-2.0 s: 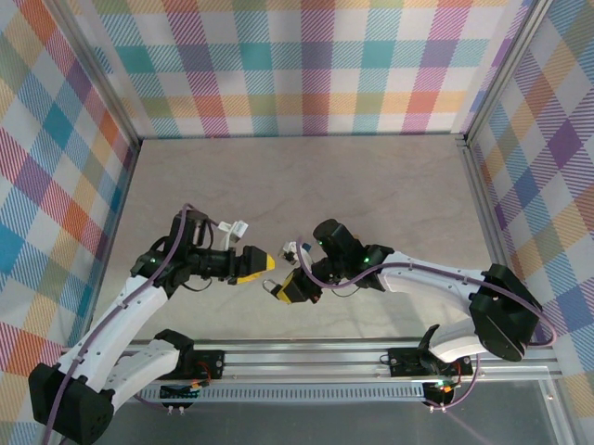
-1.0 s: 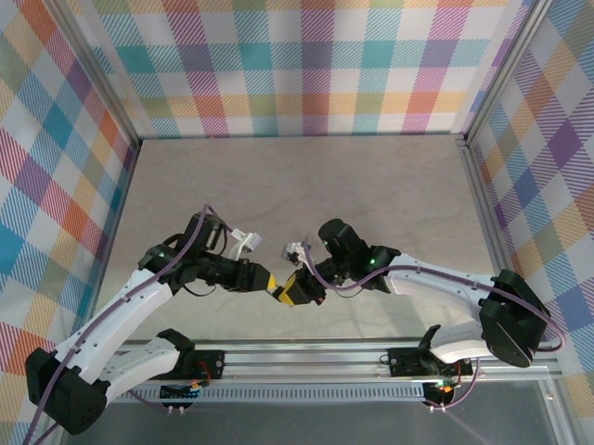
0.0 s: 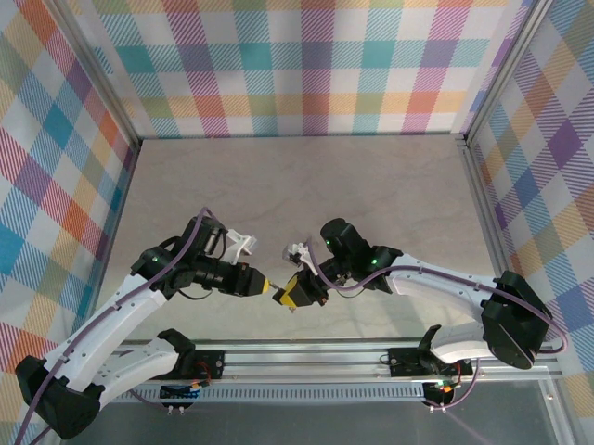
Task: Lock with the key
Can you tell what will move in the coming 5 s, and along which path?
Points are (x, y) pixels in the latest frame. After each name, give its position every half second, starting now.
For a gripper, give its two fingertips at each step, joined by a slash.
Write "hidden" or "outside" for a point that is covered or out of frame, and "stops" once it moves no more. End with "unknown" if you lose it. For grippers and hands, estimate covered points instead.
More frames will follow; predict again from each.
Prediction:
robot's left gripper: (263, 287)/(268, 288) (259, 285)/(273, 290) (267, 285)/(279, 288) (268, 286)/(277, 289) (268, 291)/(277, 295) (269, 294)/(275, 297) (265, 292)/(271, 295) stops

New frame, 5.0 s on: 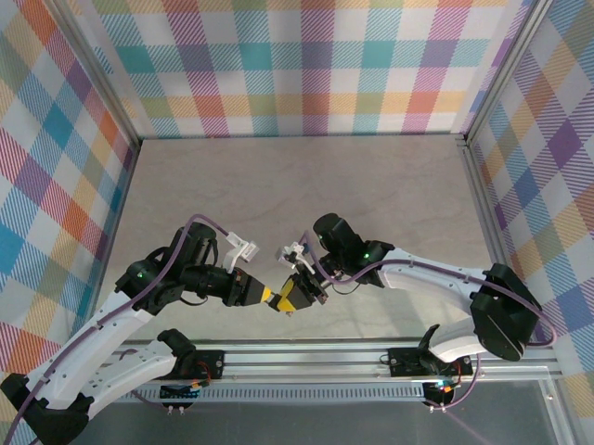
silver keys on ring: (289, 312) (290, 312) (290, 312) (291, 314) (290, 310) (290, 307) (290, 304) (287, 303) (283, 302) stops
robot's right gripper: (280, 307)/(279, 306) (280, 305)/(280, 304) (282, 307)/(281, 306) (283, 307)/(282, 306) (282, 306)/(281, 305) (279, 302)/(278, 301) (279, 297)/(279, 296) (284, 284)/(280, 274) (294, 289)/(291, 279) (286, 298)/(282, 290) (282, 305)/(279, 298)

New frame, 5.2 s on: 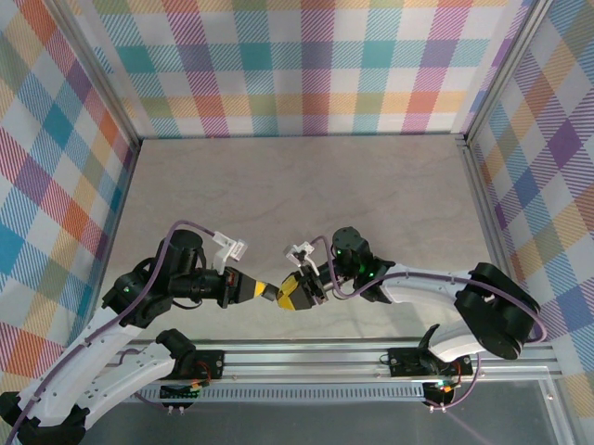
black padlock: (267, 291) (268, 292) (268, 293) (266, 294) (258, 284) (253, 272) (255, 258) stops
silver keys on ring: (280, 299) (284, 303) (285, 304) (283, 304) (284, 307) (290, 304) (298, 300) (300, 299) (300, 299) (296, 298) (281, 281)
robot's left gripper: (262, 286)/(262, 286) (263, 287)/(263, 287) (262, 287)/(262, 287) (261, 287)/(261, 287) (255, 283)/(255, 283) (246, 266)/(246, 266) (252, 251)/(252, 251) (258, 253)/(258, 253) (257, 253)/(257, 253) (244, 252)/(257, 252) (205, 207)/(239, 205)
robot's right gripper: (279, 304)/(277, 299) (277, 299)/(275, 296) (278, 300)/(276, 297) (277, 299)/(277, 299) (277, 298)/(277, 298) (292, 305)/(292, 305) (301, 302)/(301, 302) (303, 302)/(303, 302) (303, 302)/(303, 302) (301, 302)/(301, 302) (281, 280)/(281, 280)

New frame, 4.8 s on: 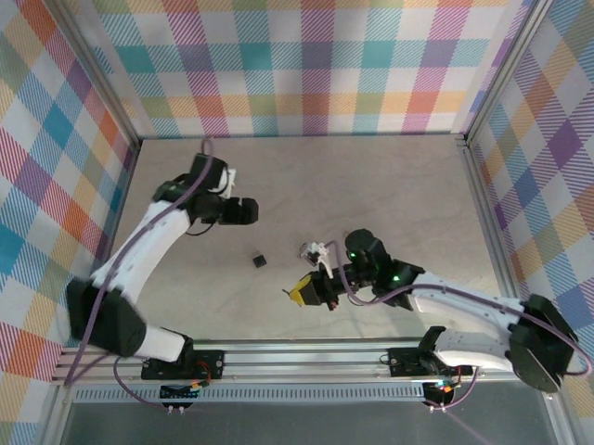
silver keys on ring: (289, 294) (273, 266) stops
robot's left gripper: (224, 215)/(252, 215) (182, 229)/(216, 222) (172, 228)/(206, 219) (172, 228)/(206, 219) (172, 228)/(206, 219) (180, 229)/(215, 221) (206, 232)/(240, 230) (216, 233)/(250, 234) (209, 232)/(245, 233) (210, 232)/(245, 233) (213, 235)/(248, 236)
robot's right gripper: (292, 295)/(292, 295) (268, 259)/(268, 259) (265, 258)/(265, 258) (266, 253)/(268, 253) (262, 252)/(278, 248) (288, 238)/(319, 235) (310, 243)/(338, 247) (305, 244)/(326, 248) (304, 241)/(322, 246) (306, 242)/(320, 246) (306, 241)/(315, 244)

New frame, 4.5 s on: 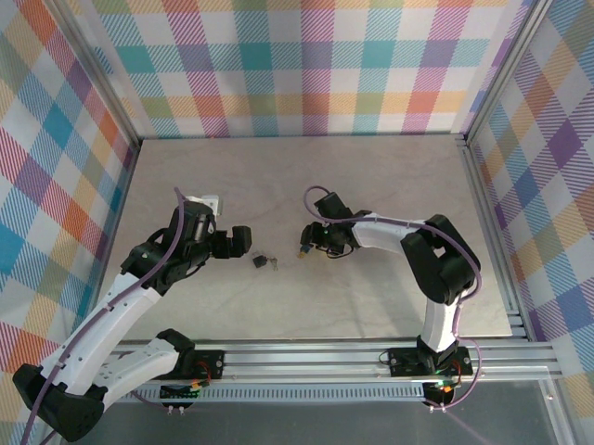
robot's left gripper: (210, 232)/(245, 233) (213, 234)/(248, 236) (236, 249)/(270, 250) (243, 258)/(276, 258) (243, 262)/(275, 261) (240, 260)/(273, 260) (238, 261)/(271, 261) (237, 261)/(270, 261) (237, 262)/(270, 262) (243, 258)/(275, 259) (264, 258)/(291, 258)
robot's right gripper: (306, 242)/(320, 246) (306, 241)/(315, 244) (301, 238)/(307, 240) (302, 239)/(305, 240) (300, 237)/(306, 239) (302, 239)/(306, 240) (303, 242)/(307, 243) (304, 243)/(306, 243) (309, 248)/(309, 248) (308, 246)/(308, 246) (303, 244)/(303, 244)

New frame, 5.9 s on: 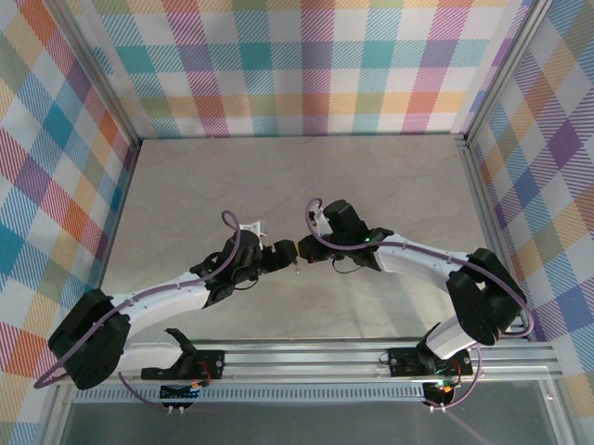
blue padlock with keys: (295, 259) (294, 260) (293, 262) (291, 264) (290, 268) (290, 271) stops
robot's left gripper: (277, 253)/(295, 247) (282, 249)/(294, 242) (285, 246)/(290, 242) (289, 249)/(292, 246) (292, 252)/(294, 249) (278, 240)/(282, 235) (236, 247)/(248, 241) (226, 259)/(240, 252) (219, 260)/(235, 253) stops
robot's right gripper: (298, 250)/(298, 250) (297, 249)/(297, 249) (296, 251)/(296, 251) (295, 252)/(295, 252) (295, 254)/(295, 254) (295, 261)/(309, 262) (289, 271)/(311, 276) (282, 262)/(304, 268) (281, 269)/(299, 272) (285, 270)/(299, 271) (289, 272)/(299, 270)

